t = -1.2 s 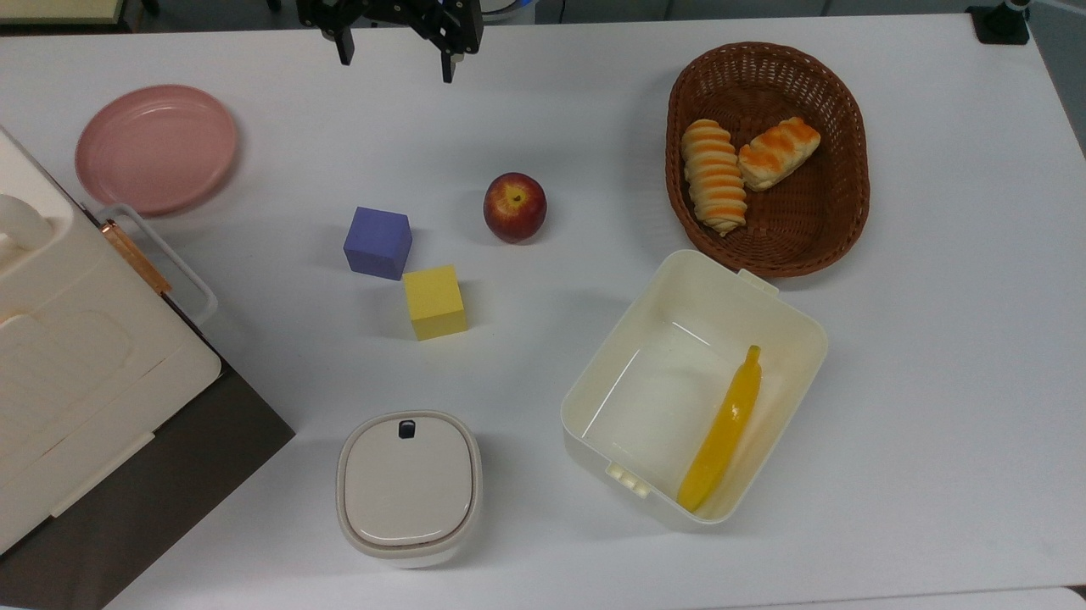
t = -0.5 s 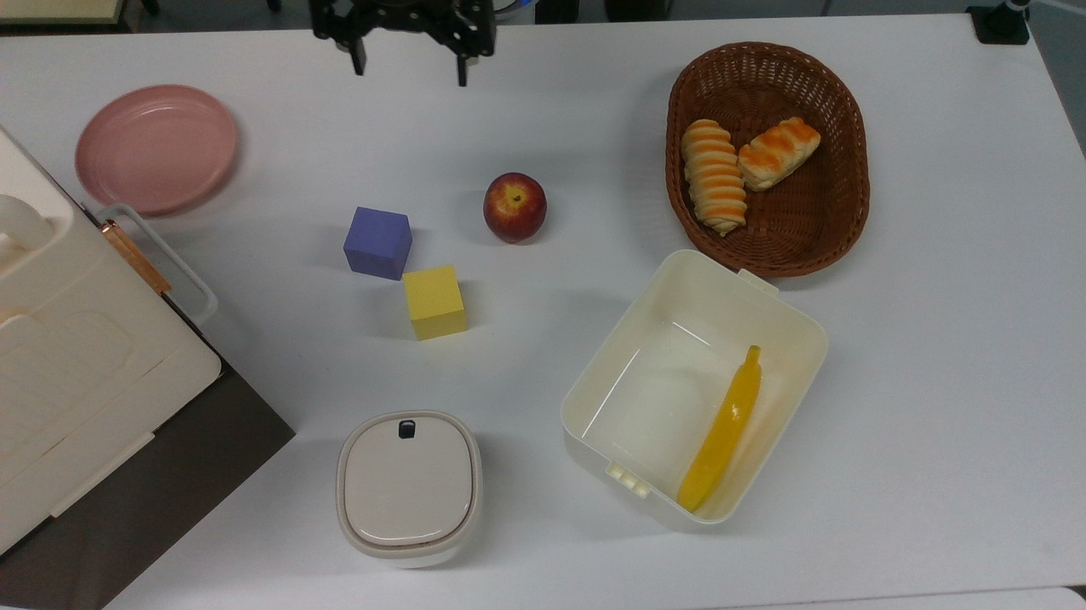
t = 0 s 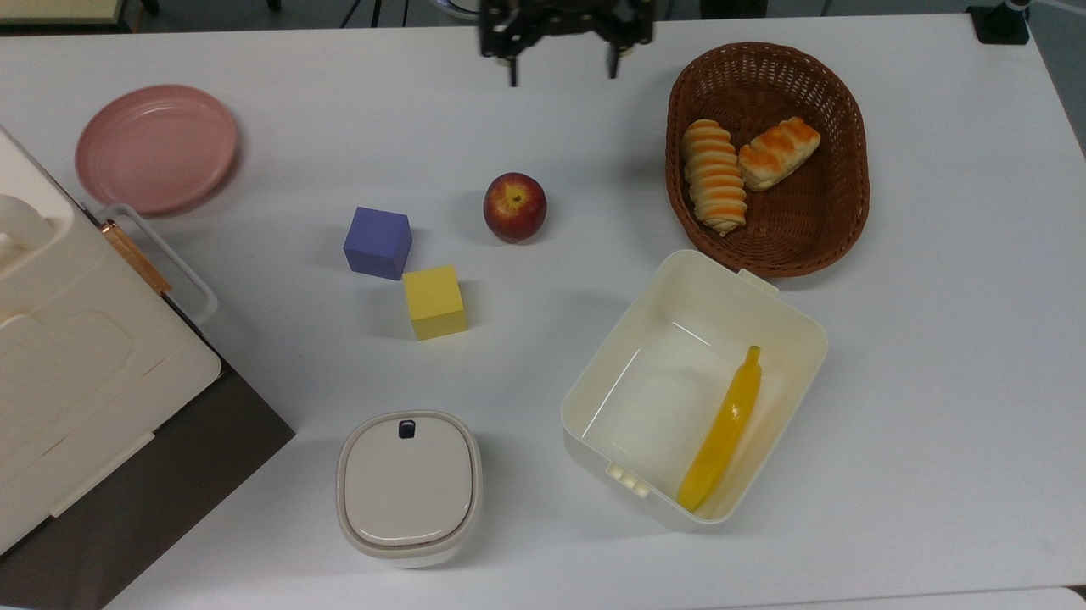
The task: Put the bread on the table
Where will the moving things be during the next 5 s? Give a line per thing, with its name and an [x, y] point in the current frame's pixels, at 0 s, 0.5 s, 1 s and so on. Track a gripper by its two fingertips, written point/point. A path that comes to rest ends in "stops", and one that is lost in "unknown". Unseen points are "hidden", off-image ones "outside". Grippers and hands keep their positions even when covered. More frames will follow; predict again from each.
long striped bread roll: [714, 176] [714, 176] [714, 176] [714, 176] [714, 177] [718, 178] [716, 170] [640, 169] [485, 205] [411, 237] [443, 249]
gripper: [524, 79]/[614, 72] [655, 109]/[734, 96] [716, 149]/[786, 132] [714, 159]/[781, 150] [693, 178]/[753, 172] [704, 192]/[729, 189] [718, 174]/[743, 172] [637, 178]/[668, 179] [434, 188]/[473, 191] [338, 170]/[423, 182] [272, 97]/[366, 119]

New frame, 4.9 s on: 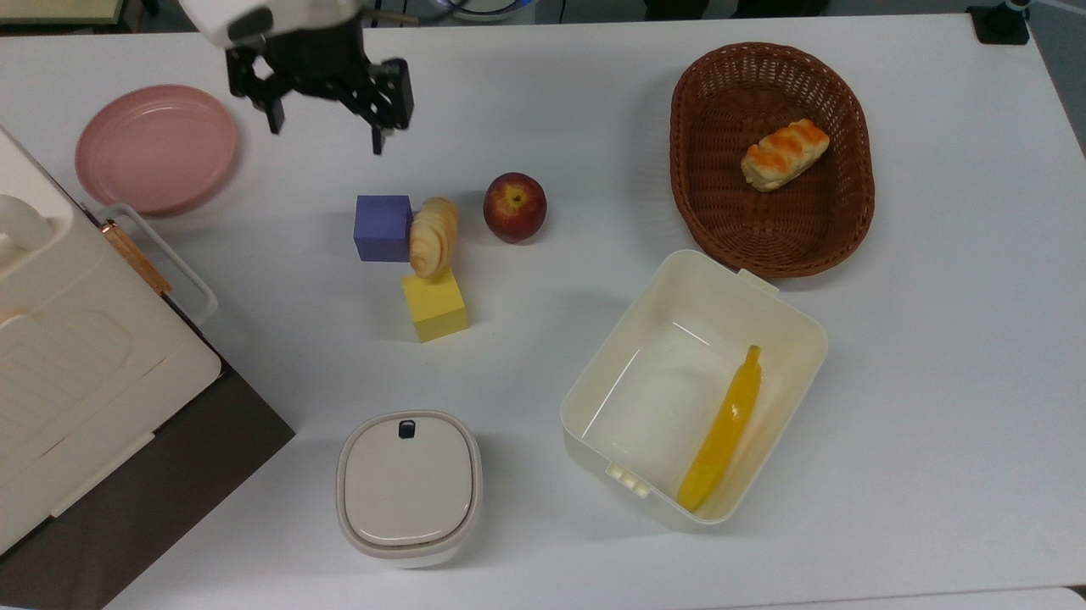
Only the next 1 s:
long striped bread roll: [434, 239] [464, 272] [470, 278]
gripper: [282, 124]/[374, 144] [292, 71]/[384, 90] [349, 52]/[443, 65]

